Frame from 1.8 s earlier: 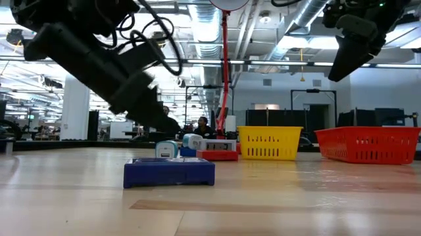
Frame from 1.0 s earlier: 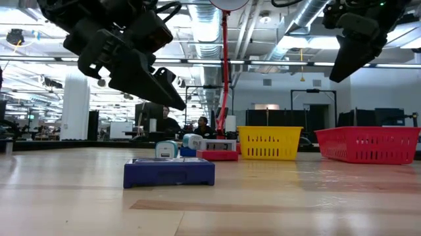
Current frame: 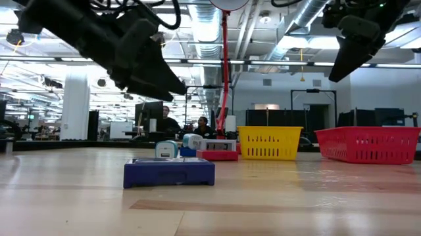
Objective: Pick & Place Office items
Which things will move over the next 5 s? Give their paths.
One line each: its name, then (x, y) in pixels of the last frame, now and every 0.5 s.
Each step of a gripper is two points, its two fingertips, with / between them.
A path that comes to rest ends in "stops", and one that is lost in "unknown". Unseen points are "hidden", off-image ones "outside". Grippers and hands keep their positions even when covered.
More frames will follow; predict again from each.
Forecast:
teal and white USB charger: (166, 150) (166, 150) hidden hidden hidden (171, 116) (185, 45) (187, 26) (187, 9) (185, 1) (185, 0)
robot's left gripper: (173, 98)/(185, 92) (171, 136)/(188, 138) (165, 149)/(183, 153) (163, 154)/(174, 157) (163, 156)/(173, 158) (182, 123)/(188, 117) (205, 59)/(203, 36) (210, 33)/(203, 4) (212, 15)/outside (212, 1)/outside (212, 0)/outside
robot's right gripper: (331, 80)/(334, 81) (330, 80)/(334, 81) (330, 80)/(333, 81) (329, 79)/(332, 80) (326, 77)/(330, 79) (284, 55)/(282, 56) (230, 37)/(228, 30) (229, 4)/(223, 2) outside outside outside

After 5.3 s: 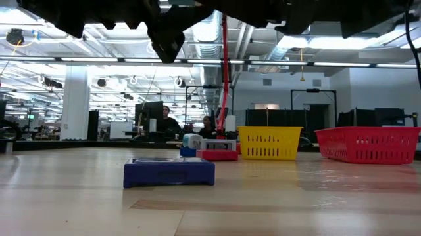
teal and white USB charger: (185, 1) (220, 17) (306, 86) (370, 111) (383, 127) hidden hidden hidden hidden hidden hidden
robot's left gripper: (212, 9)/outside (190, 56)/(173, 19) (180, 78)/(180, 60) (181, 76)/(180, 62) (181, 77)/(180, 62) (181, 77)/(180, 62) (181, 77)/(180, 62) (178, 92)/(182, 84) (187, 95)/(181, 95) (203, 124)/(191, 128) (201, 136)/(189, 142)
robot's right gripper: outside (223, 19)/(217, 23) (307, 80)/(306, 85) (378, 109)/(378, 110) (385, 132)/(385, 133) (389, 144)/(390, 144) (390, 141)/(390, 141) (355, 91)/(354, 95) (341, 74)/(341, 77) (338, 71)/(338, 75) (338, 70)/(338, 75)

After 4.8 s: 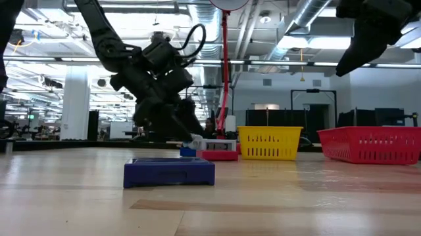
teal and white USB charger: (193, 142) (194, 142) (195, 142) (195, 138) (194, 122) (196, 94) (200, 65) (199, 56) (198, 41) (199, 41) (249, 51)
robot's left gripper: (204, 134)/(192, 140) (197, 141)/(186, 145) (195, 147)/(188, 150) (199, 142)/(195, 143) (198, 142)/(195, 142) (200, 93)/(198, 86) (202, 71)/(199, 58) (201, 66)/(198, 51) (203, 50)/(197, 32) (205, 50)/(197, 30) (204, 77)/(193, 52)
robot's right gripper: (338, 70)/(338, 75) (338, 70)/(338, 75) (338, 70)/(338, 75) (338, 70)/(338, 75) (323, 60)/(324, 66) (290, 17)/(287, 27) (229, 41)/(233, 39) (205, 51)/(204, 46) (201, 41)/(199, 39) (202, 46)/(200, 44) (250, 52)/(246, 55)

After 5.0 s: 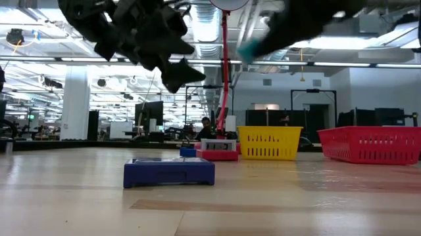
teal and white USB charger: (249, 51) (320, 97) (352, 122) (355, 125) hidden hidden hidden hidden hidden hidden hidden
robot's left gripper: (204, 77)/(193, 52) (205, 74)/(193, 51) (205, 73)/(193, 49) (205, 73)/(193, 49) (205, 73)/(193, 49) (205, 73)/(193, 49) (205, 73)/(193, 49) (197, 93)/(184, 76) (199, 112)/(195, 110) (204, 134)/(206, 137) (207, 144)/(209, 146)
robot's right gripper: (250, 52)/(246, 55) (340, 99)/(341, 100) (355, 127)/(358, 126) (355, 130)/(358, 129) (361, 132)/(364, 132) (364, 143)/(367, 141) (365, 143)/(368, 141) (329, 88)/(334, 92) (319, 85)/(323, 89) stops

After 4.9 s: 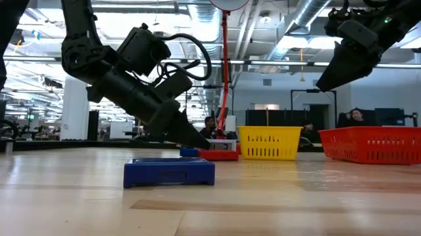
white digital timer: (218, 147) (216, 128) (214, 108) (217, 100) (218, 98) (239, 100) (262, 125) hidden hidden hidden hidden
robot's left gripper: (206, 144)/(209, 147) (207, 144)/(208, 144) (200, 107)/(201, 106) (208, 95)/(208, 94) (207, 93)/(208, 92) (203, 100)/(204, 97) (202, 100)/(204, 96) (201, 102)/(204, 98) (200, 104)/(203, 100) (194, 113)/(197, 112) (192, 118)/(195, 117)
robot's right gripper: (318, 86)/(321, 90) (300, 65)/(302, 71) (273, 64)/(274, 69) (225, 80)/(225, 83) (220, 99)/(220, 100) (242, 104)/(241, 105) (260, 126)/(260, 126) (262, 133)/(262, 133) (265, 152)/(265, 151) (264, 139)/(264, 138) (265, 122)/(265, 123)

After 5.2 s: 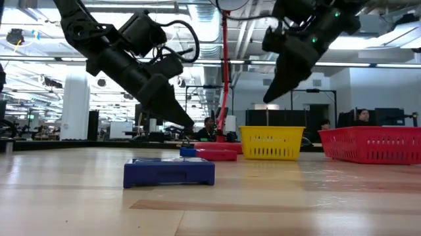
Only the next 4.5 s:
blue digital timer: (191, 152) (191, 152) (191, 152) (192, 150) (194, 145) (178, 152) (174, 154) (174, 154) (177, 152) (182, 150)
robot's left gripper: (190, 125)/(193, 125) (193, 142)/(191, 146) (195, 156)/(193, 160) (192, 153)/(190, 155) (199, 122)/(195, 126) (188, 120)/(187, 121) (188, 122)/(188, 121) (169, 133)/(177, 134) (165, 155)/(178, 158) (170, 154)/(179, 160)
robot's right gripper: (265, 103)/(265, 104) (264, 99)/(264, 100) (264, 108)/(264, 109) (259, 101)/(259, 104) (243, 78)/(248, 97) (244, 71)/(249, 97) (246, 72)/(249, 97) stops

